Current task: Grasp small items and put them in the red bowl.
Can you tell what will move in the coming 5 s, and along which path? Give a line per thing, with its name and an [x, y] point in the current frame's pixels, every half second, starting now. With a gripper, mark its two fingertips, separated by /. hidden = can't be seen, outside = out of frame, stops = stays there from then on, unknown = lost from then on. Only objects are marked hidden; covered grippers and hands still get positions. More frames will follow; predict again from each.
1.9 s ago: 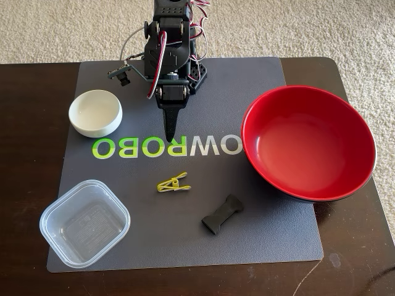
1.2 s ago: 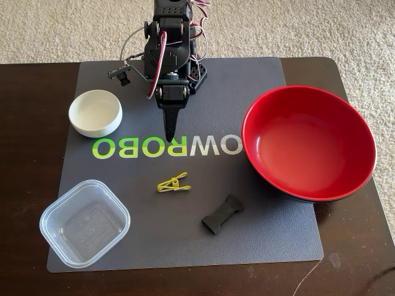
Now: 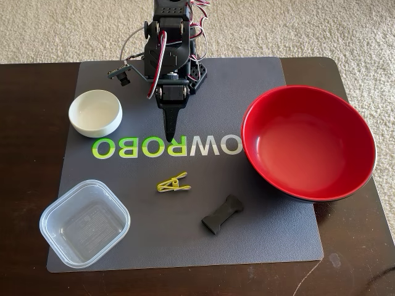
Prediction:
yellow wire clip: [173, 183] [173, 183] [173, 183] [173, 183] [173, 183] [173, 183] [173, 181] [172, 178] [254, 149] [302, 156] [308, 162]
black robot gripper: [169, 142]/[170, 139] [169, 142]/[170, 139] [169, 143]/[171, 141] [159, 151]/[166, 152] [161, 191]/[161, 172] [161, 197]/[162, 176] [160, 193]/[161, 178] [159, 187]/[160, 179] [238, 159]/[233, 157] [307, 157]/[281, 149] [227, 200]/[212, 185]

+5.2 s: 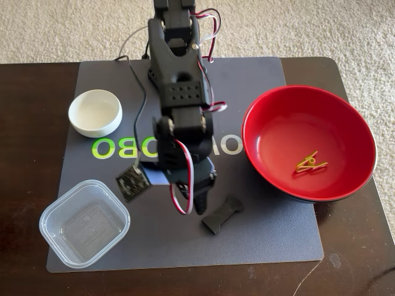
yellow wire clip: [310, 163] [310, 163] [310, 163] [310, 163] [310, 163] [310, 163] [310, 163] [310, 163] [309, 163] [299, 159] [293, 157]
black bone-shaped piece: [222, 215] [221, 213] [218, 210] [261, 154] [281, 144] [281, 141] [277, 131] [286, 131] [291, 126] [265, 131] [261, 142]
large red bowl: [309, 144] [309, 144] [309, 144] [309, 144] [309, 144] [309, 144] [309, 144] [309, 144] [307, 143] [296, 139] [290, 138]
black robot gripper: [201, 215]/[189, 197] [224, 214]/[211, 202] [222, 213]/[213, 204] [269, 156]/[255, 149] [295, 144]/[274, 137] [328, 151]/[275, 137] [330, 150]/[271, 128] [340, 149]/[279, 128] [342, 141]/[283, 125] [291, 146]/[259, 128] [308, 149]/[262, 127]

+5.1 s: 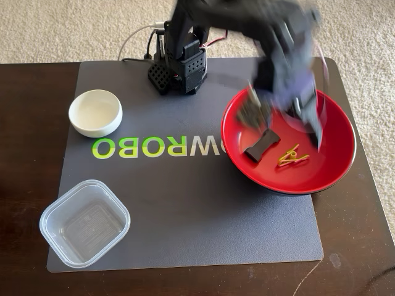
clear plastic container: [85, 224] [85, 224] [85, 224] [112, 222] [165, 197] [222, 166] [280, 134] [291, 128] stops
black robot gripper: [319, 150]/[265, 126] [73, 189]/[94, 155] [96, 206]/[108, 177] [123, 191]/[126, 178] [149, 172]/[148, 162] [174, 156]/[172, 145] [200, 139]/[196, 127] [165, 128]/[161, 114] [120, 123]/[115, 106] [113, 136]/[101, 115] [110, 132]/[102, 120]

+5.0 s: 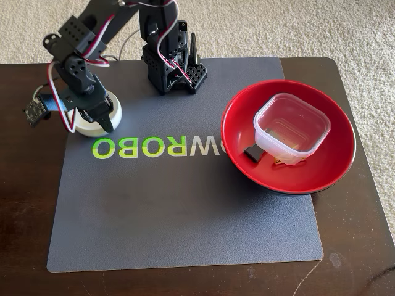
small white bowl: [95, 113] [94, 110] [95, 116] [96, 119] [97, 119] [94, 115] [100, 112] [133, 117] [205, 124] [280, 124] [311, 123]
black robot gripper: [110, 132]/[102, 120] [102, 131]/[98, 121] [121, 143]/[106, 124] [119, 138]/[104, 116] [112, 148]/[99, 120] [106, 143]/[99, 125] [111, 136]/[107, 127] [152, 138]/[145, 131] [237, 137]/[228, 132] [317, 128]/[307, 126] [365, 117]/[334, 119]

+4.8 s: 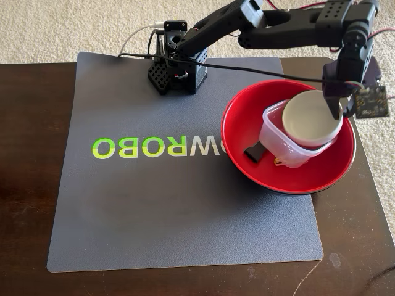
yellow wire clip: [289, 157] [283, 162] stops
small white bowl: [312, 119] [309, 128] stops
black robot gripper: [346, 117]/[336, 119] [394, 117]/[331, 118] [230, 150]/[213, 146] [175, 146]/[175, 141] [175, 137]/[175, 134] [162, 141]/[163, 138] [166, 141]/[167, 138] [170, 142]/[171, 138] stops

